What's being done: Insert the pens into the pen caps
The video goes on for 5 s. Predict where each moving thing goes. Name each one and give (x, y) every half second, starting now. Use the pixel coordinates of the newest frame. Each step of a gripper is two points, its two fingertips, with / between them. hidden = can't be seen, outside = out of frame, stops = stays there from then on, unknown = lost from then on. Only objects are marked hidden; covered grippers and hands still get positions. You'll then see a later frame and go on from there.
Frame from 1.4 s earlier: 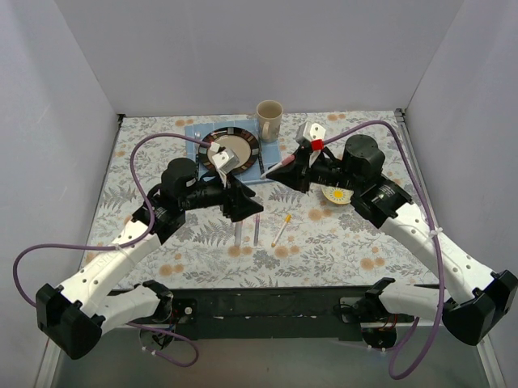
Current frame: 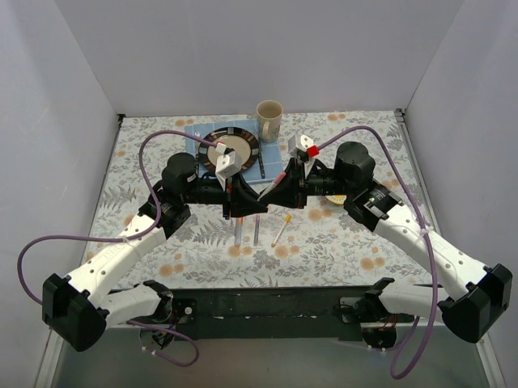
white pen with pink cap: (271, 186) (270, 186) (269, 187) (268, 186) (266, 190) (265, 193) (265, 194) (269, 198) (269, 200) (264, 195) (258, 190)
robot's left gripper: (269, 205)/(269, 209) (268, 207)/(268, 210) (270, 199)/(271, 212) (272, 204)/(272, 208) (270, 209)/(270, 212) (270, 211)/(269, 215) (270, 212)/(270, 215) (272, 217)/(271, 220) (272, 219)/(270, 222) (264, 206)/(263, 210) (261, 208)/(259, 211)
robot's right gripper: (259, 197)/(259, 195) (257, 195)/(258, 185) (257, 192)/(257, 192) (255, 201)/(256, 185) (256, 196)/(261, 173) (255, 184)/(261, 162) (258, 174)/(258, 174) (260, 181)/(260, 181) (262, 186)/(262, 186) (259, 177)/(259, 177) (250, 176)/(250, 176)

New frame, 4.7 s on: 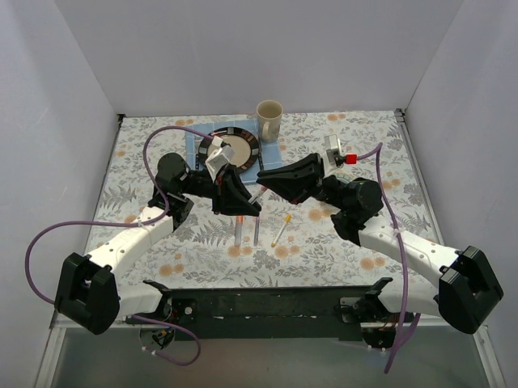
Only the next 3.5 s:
white pen with pink cap: (261, 192) (255, 189) (251, 189) (230, 194) hidden hidden (223, 228) (223, 228)
robot's left gripper: (261, 207)/(260, 211) (261, 206)/(260, 210) (260, 204)/(259, 208) (241, 202)/(243, 203) (221, 238)/(225, 237) (206, 218)/(231, 212) (214, 176)/(237, 185) (221, 179)/(242, 193)
robot's right gripper: (255, 178)/(255, 178) (244, 173)/(245, 173) (245, 169)/(246, 167) (269, 186)/(283, 173) (273, 198)/(290, 188) (274, 204)/(294, 194) (283, 192)/(307, 185) (286, 188)/(311, 183)

